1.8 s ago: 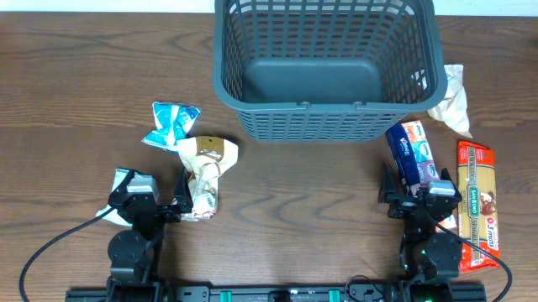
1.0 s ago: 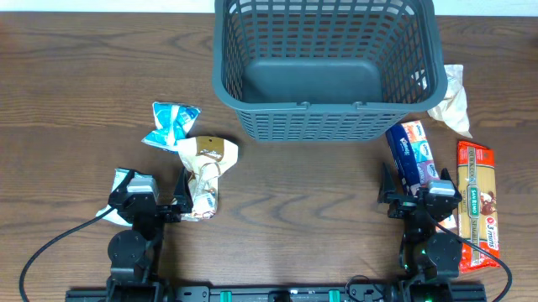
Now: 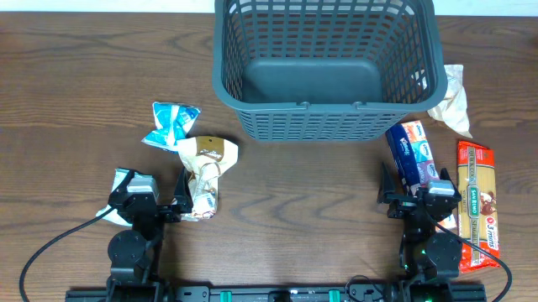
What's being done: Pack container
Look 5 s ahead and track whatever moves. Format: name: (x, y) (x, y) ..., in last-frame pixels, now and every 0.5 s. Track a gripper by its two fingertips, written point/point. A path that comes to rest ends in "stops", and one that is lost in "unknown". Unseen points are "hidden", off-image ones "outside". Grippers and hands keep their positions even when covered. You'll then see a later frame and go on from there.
robot's right gripper: (392, 166)/(438, 170) (382, 167)/(426, 168) (410, 166)/(461, 172) (423, 185)/(479, 186) (422, 170)/(470, 156) (418, 168)/(462, 152) (429, 163)/(476, 150) (426, 171)/(472, 165) (412, 178)/(454, 177) (401, 185)/(439, 185) (402, 187)/(432, 186)

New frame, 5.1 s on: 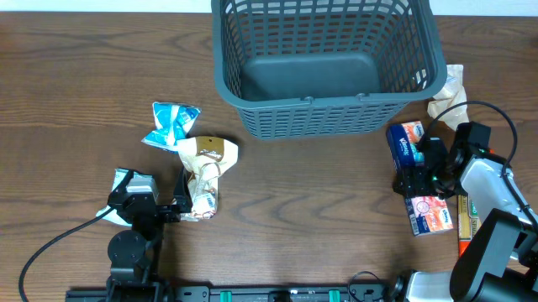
Kleenex tissue multipack: (419, 178) (419, 176) (424, 168) (446, 137) (472, 118) (494, 87) (388, 42) (346, 25) (333, 49) (321, 73) (308, 97)
robot's right gripper: (403, 187)/(431, 186) (414, 186)/(421, 185) (417, 178)/(425, 179) (437, 145)/(445, 147) (463, 131)/(472, 133) (474, 102)/(486, 101) (385, 44)/(393, 35) (347, 24)/(353, 15) (331, 60)/(334, 52) (321, 88)/(330, 66) (319, 82)/(335, 47)

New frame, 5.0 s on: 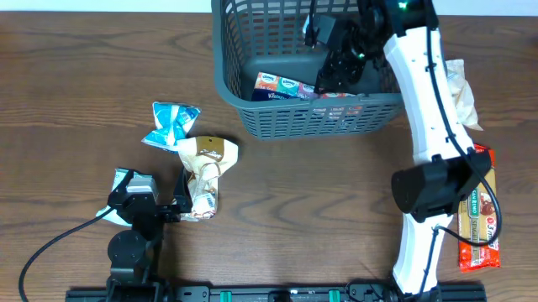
robot's right gripper: (319, 82)/(335, 47) (461, 34)/(529, 22) (503, 116)/outside (464, 184)/(518, 205) (447, 175)/(489, 181) (457, 180)/(503, 184) (469, 186)/(511, 193) (461, 191)/(498, 194) (466, 196)/(502, 197) (467, 205)/(505, 209) (469, 203)/(486, 205)

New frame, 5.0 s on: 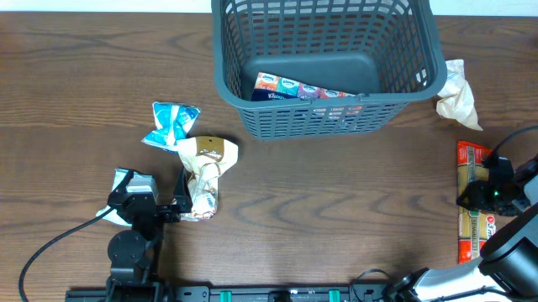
red-ended spaghetti packet: (477, 205) (476, 201) (472, 193) (468, 146) (464, 98) (443, 58) (357, 49) (343, 33) (332, 32) (325, 53) (321, 67)
robot's right gripper: (469, 203)/(486, 205) (472, 198)/(479, 199) (471, 190)/(474, 192) (500, 159)/(503, 160) (515, 68)/(518, 67) (433, 47)/(436, 45) (359, 44)/(361, 41) (353, 27)/(355, 24) (333, 32)/(334, 30) (322, 50)/(323, 48) (320, 71)/(322, 64)

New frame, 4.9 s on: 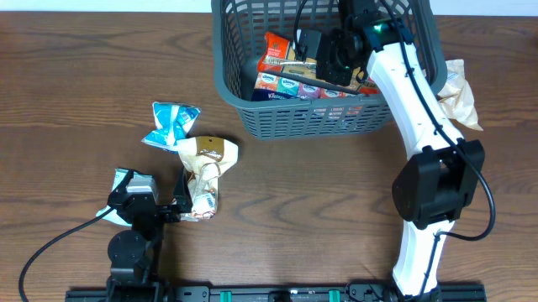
crumpled beige pouch: (454, 95) (454, 95) hidden (454, 95) (454, 95) (454, 95) (454, 95) (454, 95) (452, 97) (449, 101) (446, 104)
robot's right gripper: (321, 69)/(322, 65) (315, 74)/(324, 52) outside outside (523, 19)/outside (479, 52)/(516, 53) (453, 76)/(489, 76) (436, 95)/(472, 94) (435, 97)/(469, 96) (430, 106)/(463, 106) (439, 107)/(452, 107)

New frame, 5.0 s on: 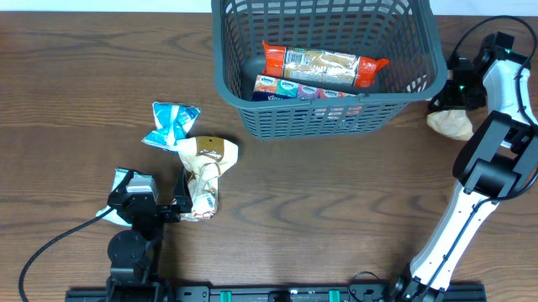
crumpled beige pouch: (446, 104) (444, 104) (483, 60) (453, 40) (412, 26) (343, 41) (341, 60) (364, 80) (363, 79) stops
robot's left gripper: (137, 171)/(181, 172) (137, 171)/(181, 172) (137, 171)/(181, 172) (137, 171)/(181, 172) (137, 171)/(181, 172) (137, 171)/(181, 172) (137, 171)/(181, 172) (137, 171)/(181, 172) (137, 171)/(181, 172) (138, 181)/(181, 180) (117, 157)/(167, 154)
robot's right gripper: (439, 107)/(452, 107) (444, 104)/(447, 104) (495, 54)/(497, 54) outside (414, 5)/(414, 5) (353, 28)/(353, 28) (342, 60)/(346, 54) (340, 71)/(344, 64) (346, 16)/outside (522, 20)/outside (513, 82)/outside

